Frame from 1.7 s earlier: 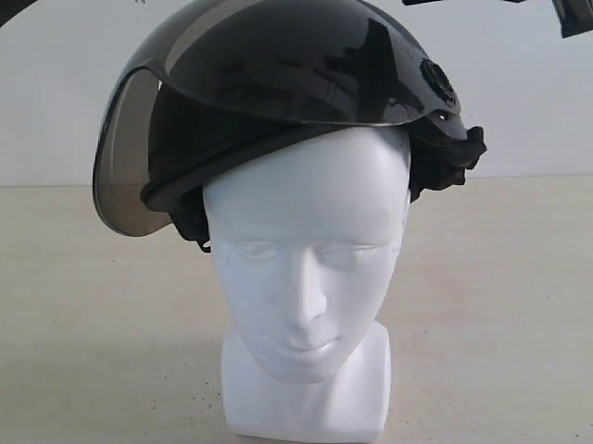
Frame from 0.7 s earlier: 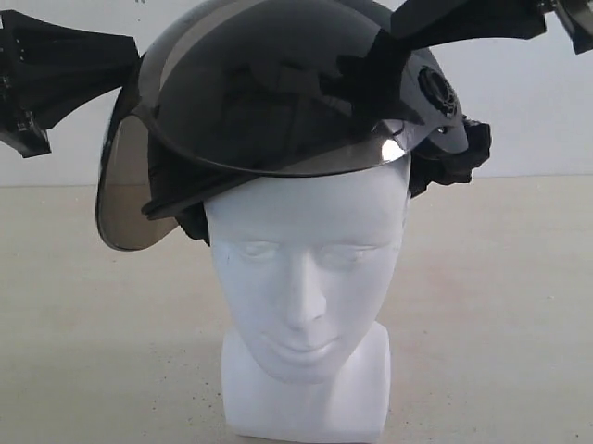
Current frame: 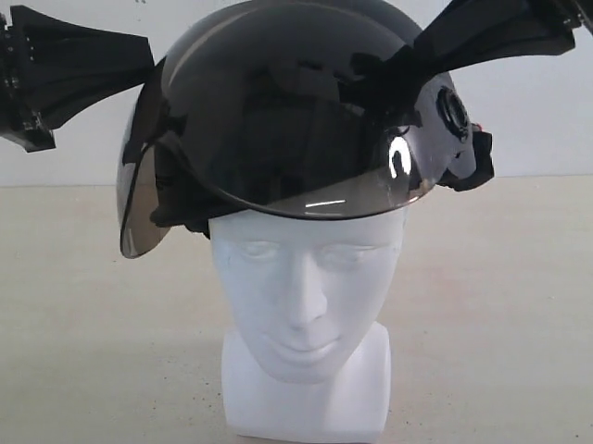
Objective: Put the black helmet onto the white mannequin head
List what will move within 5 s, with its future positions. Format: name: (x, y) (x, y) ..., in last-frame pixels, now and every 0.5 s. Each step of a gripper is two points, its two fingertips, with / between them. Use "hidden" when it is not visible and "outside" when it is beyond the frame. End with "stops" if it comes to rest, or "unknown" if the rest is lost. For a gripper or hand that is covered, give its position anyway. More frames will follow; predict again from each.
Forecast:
black helmet with tinted visor: (296, 118) (303, 151) (311, 175) (315, 183) (314, 182) (311, 179) (309, 177) stops
left gripper: (151, 54)/(148, 67) (163, 83)/(161, 97) (172, 120)/(170, 134) (175, 151)/(172, 163) (172, 140)/(170, 154) (164, 112)/(164, 127) (157, 84)/(158, 100) (155, 85)/(157, 102) (157, 95)/(158, 112) (164, 118)/(163, 134) (168, 164)/(166, 177)
right gripper: (415, 48)/(422, 63) (445, 119)/(451, 132) (459, 124)/(466, 136) (437, 97)/(443, 111) (408, 133)/(414, 147) (397, 114)/(403, 130) (387, 95)/(392, 112) (385, 76)/(391, 92) (377, 63)/(382, 81) (360, 70)/(366, 87) (360, 111)/(366, 127)

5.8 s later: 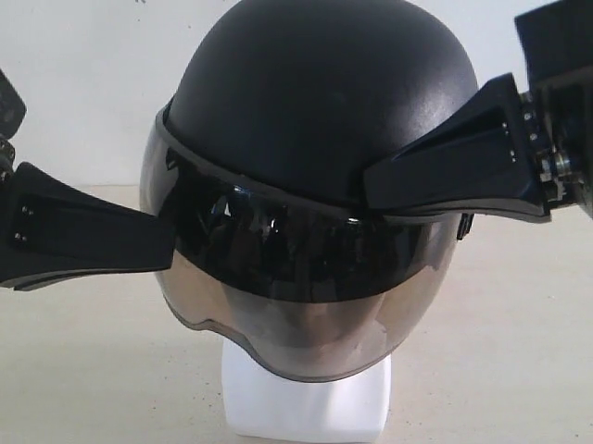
black helmet with tinted visor: (311, 181) (304, 182) (307, 179) (310, 177) (311, 177) (305, 183) (304, 189) (308, 188) (324, 187) (318, 187) (311, 187)
left gripper: (173, 244)/(170, 252) (180, 82)/(180, 97) (184, 127)/(181, 140) (184, 155)/(180, 167) (184, 178)/(181, 189) (170, 163)/(167, 174) (129, 128)/(127, 139) (142, 158)/(140, 166) (162, 176)/(160, 183) (154, 181)/(152, 189) (146, 186)/(144, 195)
right gripper: (365, 188)/(372, 203) (365, 191)/(372, 205) (367, 207)/(375, 220) (372, 219)/(380, 232) (383, 228)/(391, 237) (427, 199)/(434, 209) (533, 151)/(537, 160) (486, 175)/(489, 184) (481, 158)/(484, 168) (489, 146)/(493, 155) (497, 133)/(502, 141)

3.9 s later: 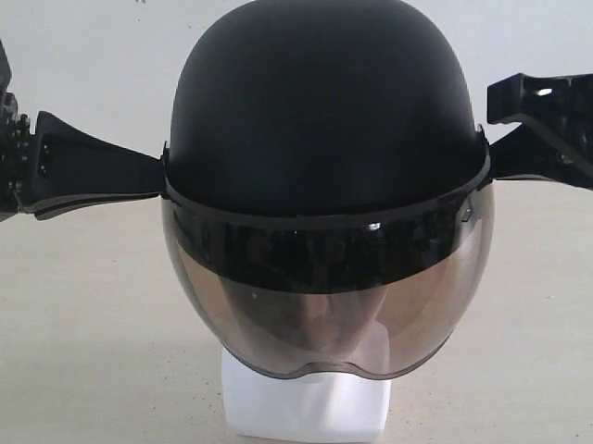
black helmet with tinted visor: (325, 187) (319, 187) (313, 187) (308, 187) stops
left gripper: (164, 175)/(162, 182) (156, 180)/(154, 188) (147, 185)/(146, 193) (132, 197)/(129, 206) (95, 189)/(94, 199) (95, 189)/(94, 199) outside outside outside outside outside
right gripper: (479, 161)/(483, 171) (487, 148)/(491, 158) (496, 136)/(500, 144) (537, 98)/(542, 107) outside outside outside outside outside outside outside

